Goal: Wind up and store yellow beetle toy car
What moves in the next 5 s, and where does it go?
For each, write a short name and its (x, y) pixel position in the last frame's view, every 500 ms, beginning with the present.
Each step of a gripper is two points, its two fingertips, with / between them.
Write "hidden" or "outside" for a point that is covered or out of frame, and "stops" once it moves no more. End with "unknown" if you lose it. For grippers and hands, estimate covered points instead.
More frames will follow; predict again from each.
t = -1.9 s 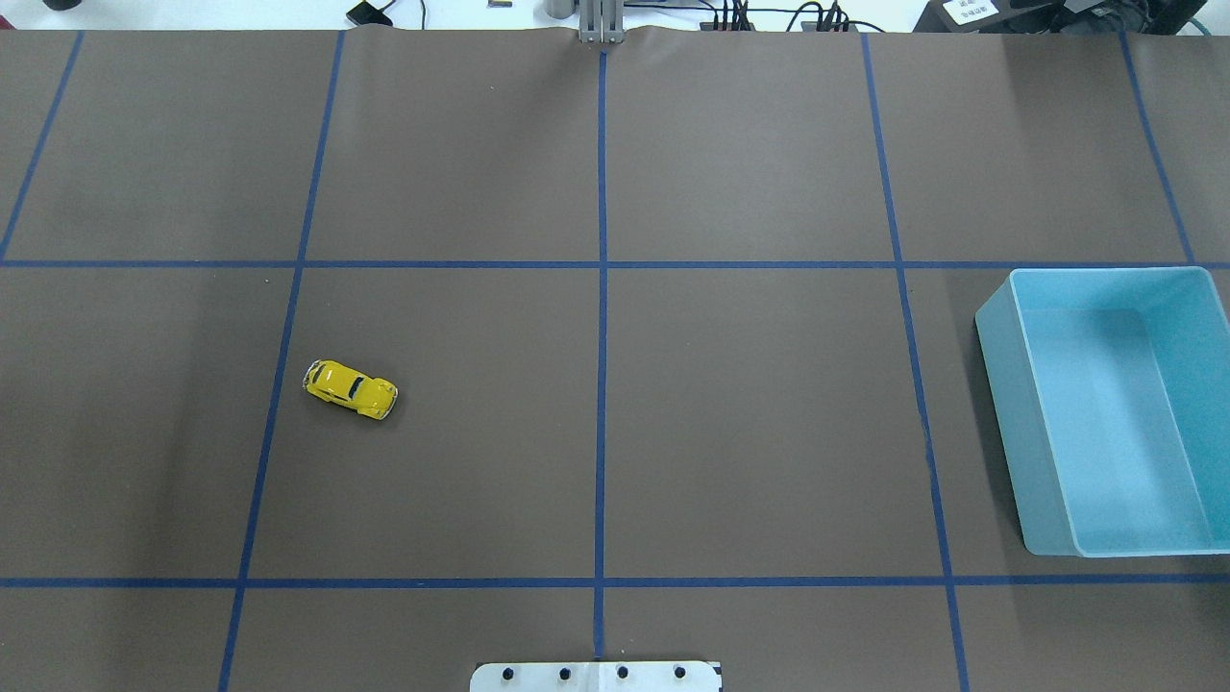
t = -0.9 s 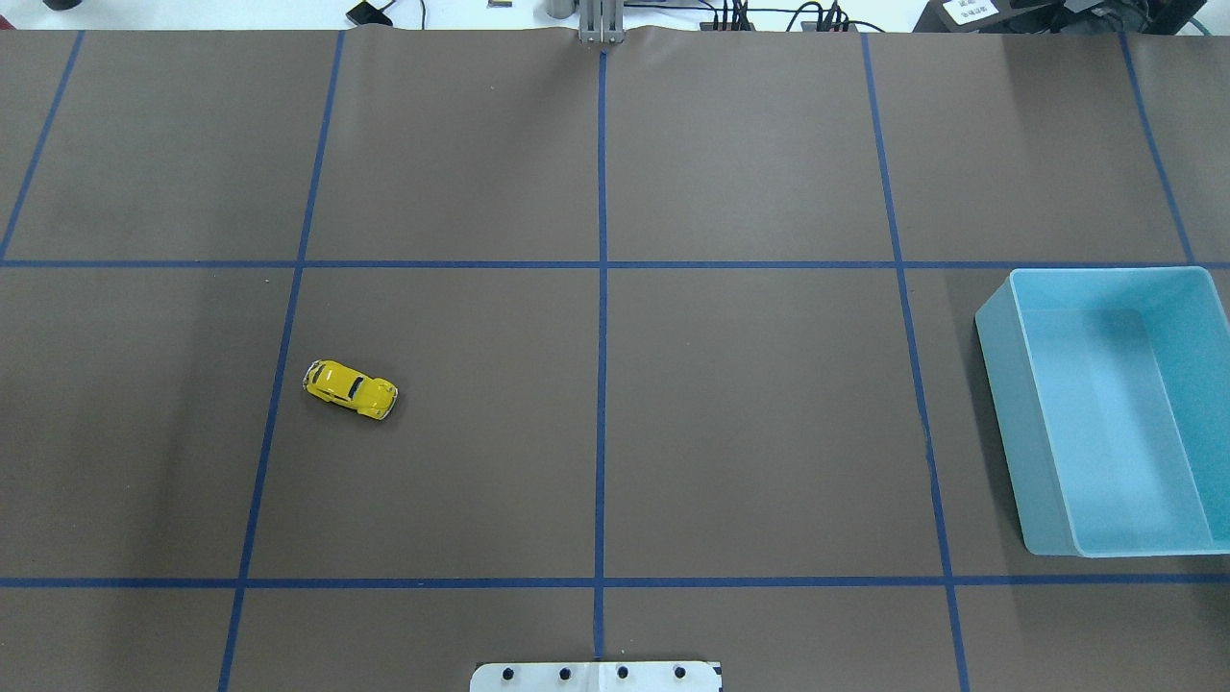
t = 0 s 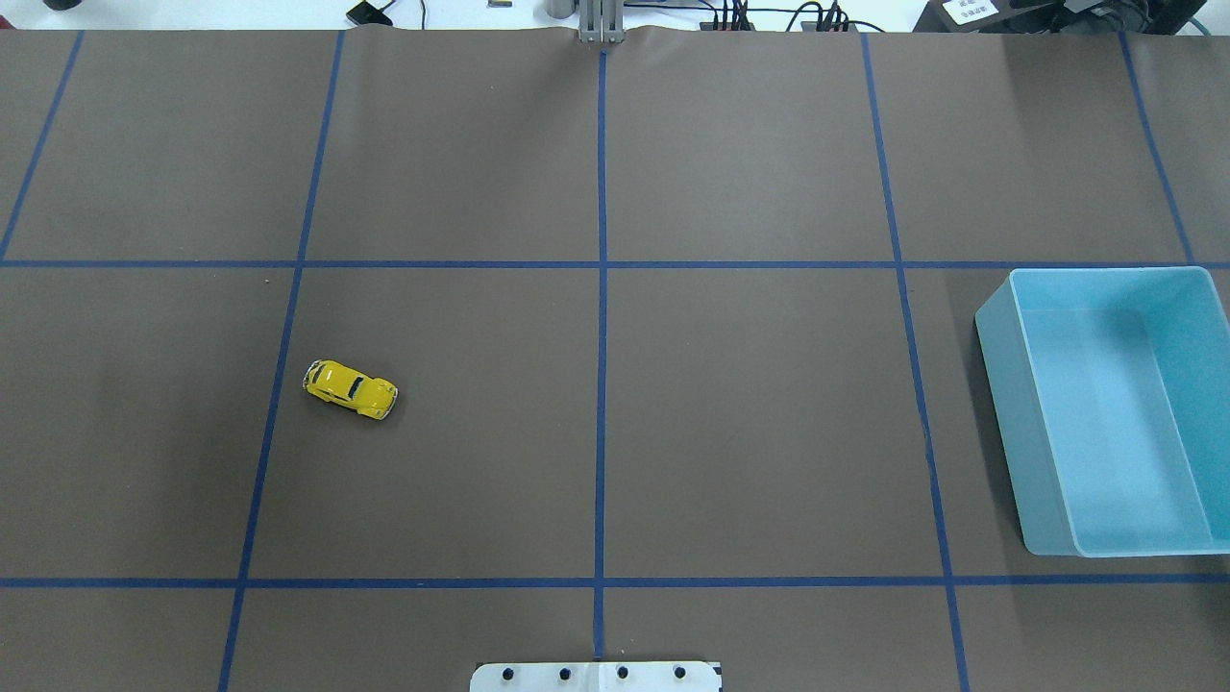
robot's left gripper: outside outside (136, 240)/(175, 300) (282, 339)/(305, 416) (322, 372)/(315, 455) (336, 385)/(303, 461) (370, 369)/(335, 438) (382, 350)/(345, 414) stops

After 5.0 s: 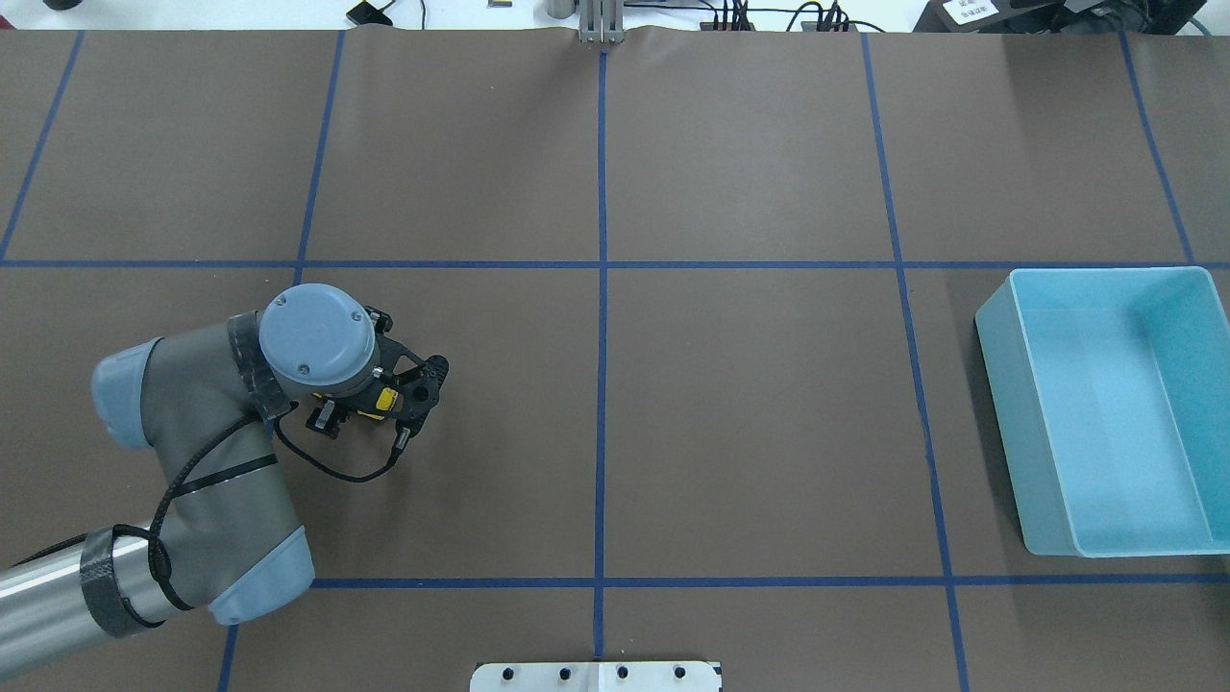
yellow beetle toy car: (352, 390) (352, 390) (350, 389) (349, 389) (340, 384) (325, 376) (329, 372) (336, 369) (345, 385) stops
robot's left gripper: (372, 349)/(341, 409) (373, 360)/(347, 415) (378, 371)/(354, 422) (375, 374)/(354, 417) (360, 368)/(343, 404) (342, 361)/(331, 398) (337, 351)/(333, 389) (357, 352)/(354, 391) (366, 369)/(362, 407) stops

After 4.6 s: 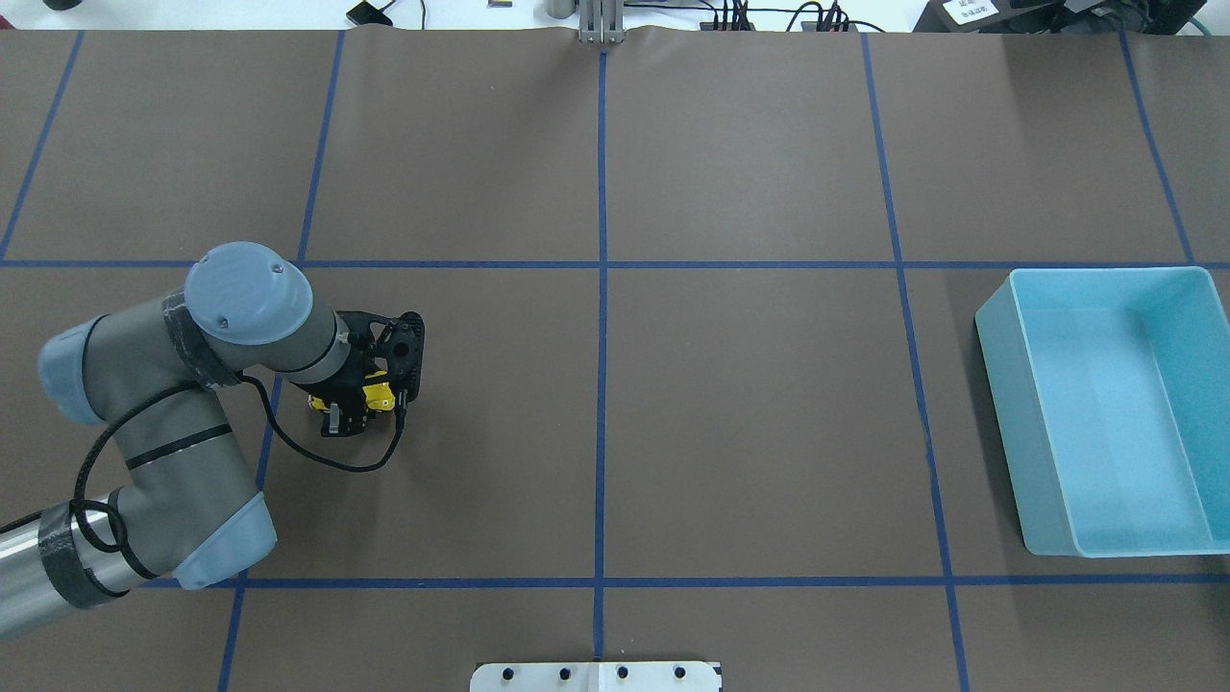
yellow beetle toy car: (352, 392) (347, 393) (343, 394) (336, 395) (323, 397) (311, 401) stops
robot's left gripper: (371, 375)/(367, 412) (368, 375)/(363, 412) (365, 375)/(360, 412) (357, 378)/(352, 416) (347, 381)/(341, 418) (337, 385)/(331, 422) stops

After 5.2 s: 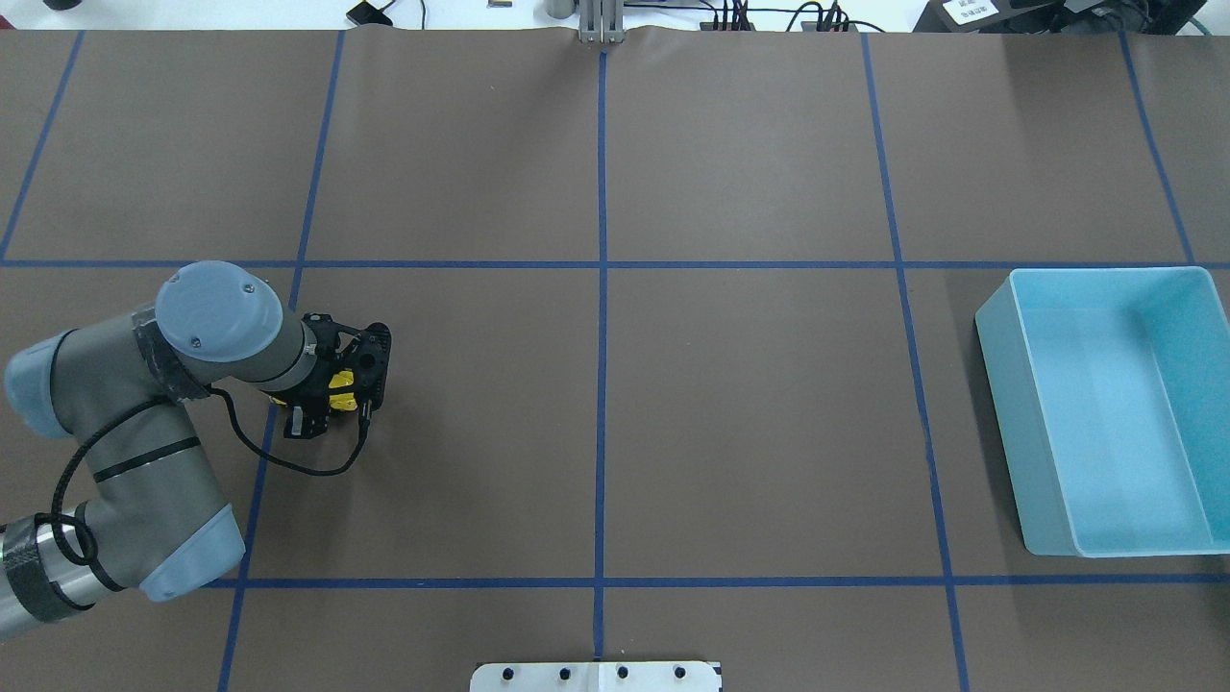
yellow beetle toy car: (313, 390) (310, 390) (304, 391) (293, 394) (283, 396) (271, 397) (263, 399) (256, 400) (297, 401) (357, 402) (395, 403)
robot's left gripper: (335, 373)/(329, 410) (334, 372)/(328, 409) (330, 372)/(324, 410) (322, 376)/(316, 413) (313, 378)/(306, 415) (305, 378)/(298, 416) (297, 380)/(291, 417) (292, 381)/(286, 418) (287, 382)/(279, 421) (284, 360)/(272, 429) (283, 358)/(271, 427)

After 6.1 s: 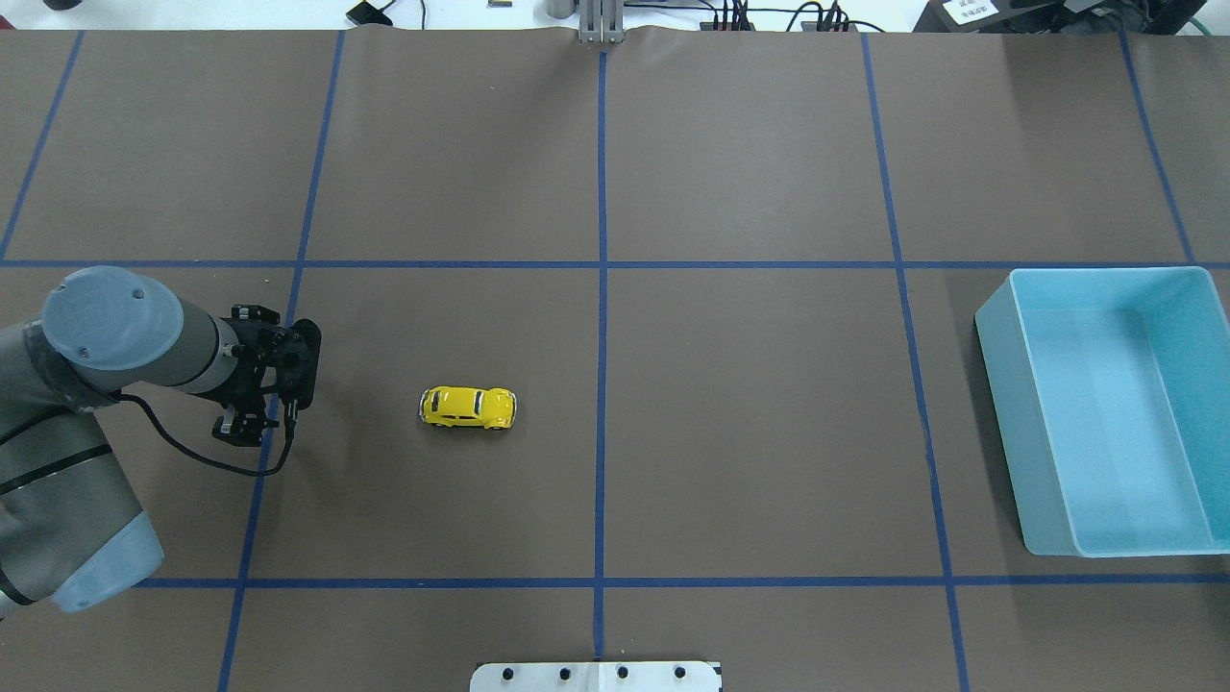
robot's left gripper: (281, 350)/(270, 420) (281, 350)/(270, 420) (278, 345)/(267, 416) (230, 314)/(225, 385) (75, 250)/(90, 318) outside outside outside outside stops
robot's right gripper: outside outside outside outside outside (1148, 178)/(1202, 143) (1038, 203)/(1078, 160) (956, 228)/(989, 175) (934, 222)/(964, 167) (899, 197)/(927, 140) (802, 223)/(823, 164)

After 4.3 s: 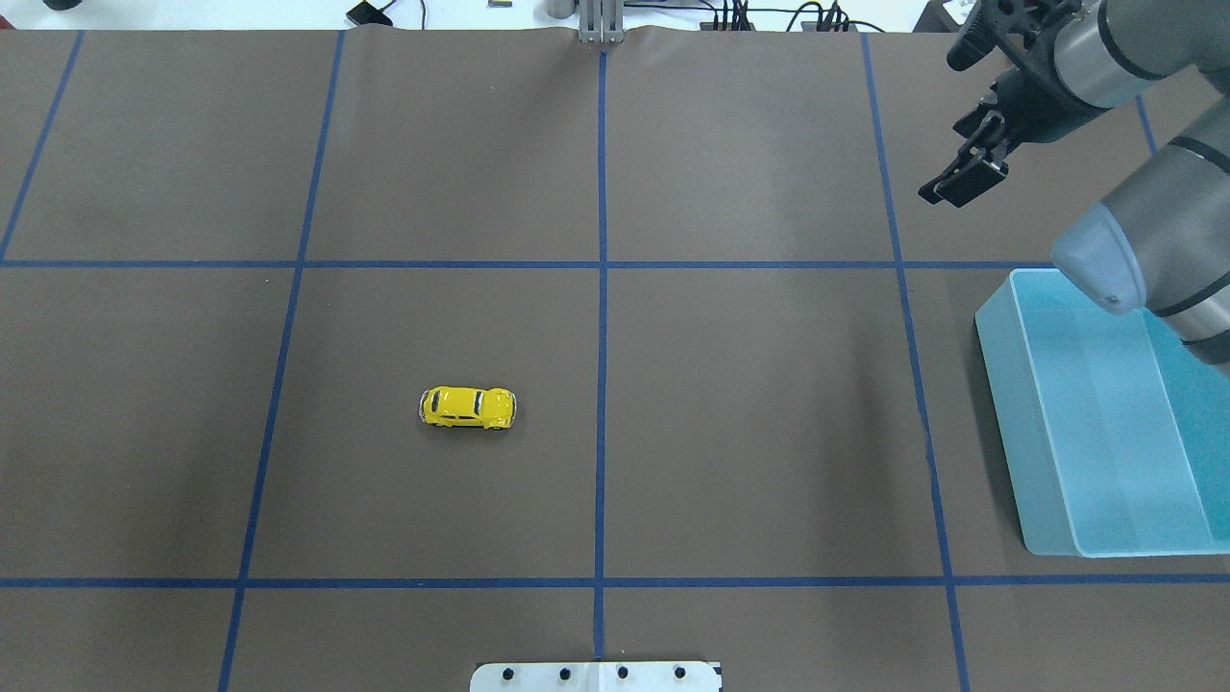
yellow beetle toy car: (467, 408) (467, 408) (467, 408) (467, 408) (467, 408) (467, 408) (467, 408) (467, 408) (467, 408) (454, 403) (434, 358)
robot's right gripper: (919, 209)/(949, 152) (852, 208)/(876, 151) (708, 258)/(723, 191) (577, 326)/(590, 252) (490, 391)/(505, 318) (462, 428)/(478, 357) (457, 447)/(471, 377) (454, 452)/(469, 383) (450, 450)/(464, 384) (439, 429)/(446, 396) (446, 320)/(457, 286)

